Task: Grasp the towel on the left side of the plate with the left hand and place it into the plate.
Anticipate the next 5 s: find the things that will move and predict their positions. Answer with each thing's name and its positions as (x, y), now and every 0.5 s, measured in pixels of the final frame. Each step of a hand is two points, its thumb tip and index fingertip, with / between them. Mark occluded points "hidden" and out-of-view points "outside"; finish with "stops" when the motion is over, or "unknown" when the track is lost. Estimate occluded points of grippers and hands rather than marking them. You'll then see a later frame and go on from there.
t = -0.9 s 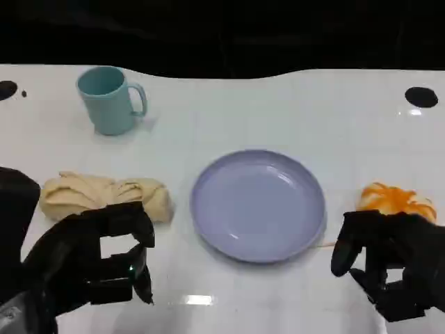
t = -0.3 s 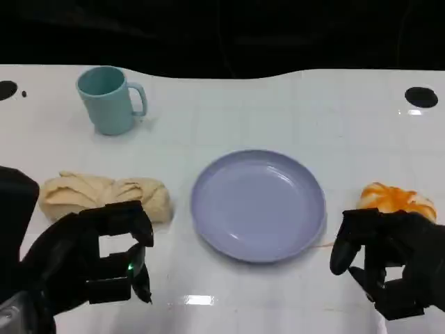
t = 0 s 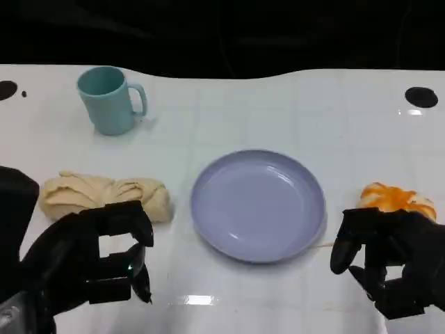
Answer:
rolled beige towel: (106, 199) (106, 199) (106, 199) (106, 199) (106, 199) (104, 196) (109, 202) (124, 173) (184, 150) (234, 166) (249, 184)
left black robot hand: (149, 301)/(149, 244) (149, 263)/(163, 206) (140, 232)/(149, 167) (129, 228)/(136, 164) (119, 224)/(127, 164) (113, 218)/(125, 180) (115, 221)/(132, 181) (128, 196)/(141, 149) (182, 177)/(200, 125) (230, 191)/(254, 137) (241, 208)/(271, 158)
right black robot hand: (350, 268)/(337, 271) (350, 267)/(335, 270) (343, 266)/(330, 269) (344, 266)/(330, 270) (345, 267)/(330, 271) (346, 270)/(332, 273) (348, 269)/(333, 272) (342, 269)/(327, 272) (340, 269)/(324, 273) (340, 270)/(325, 275) (342, 273)/(326, 277)

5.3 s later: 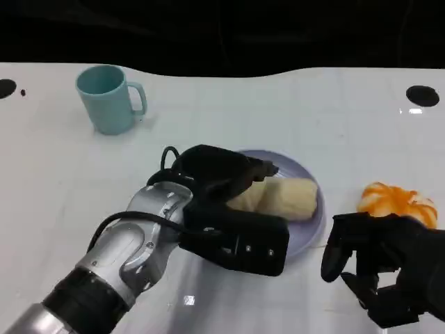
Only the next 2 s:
left black robot hand: (243, 217)/(276, 170) (235, 219)/(272, 167) (203, 245)/(231, 196) (170, 271)/(191, 225) (167, 283)/(171, 228)
right black robot hand: (343, 275)/(327, 279) (343, 276)/(328, 281) (344, 276)/(329, 280) (345, 275)/(330, 280) (357, 274)/(342, 279)

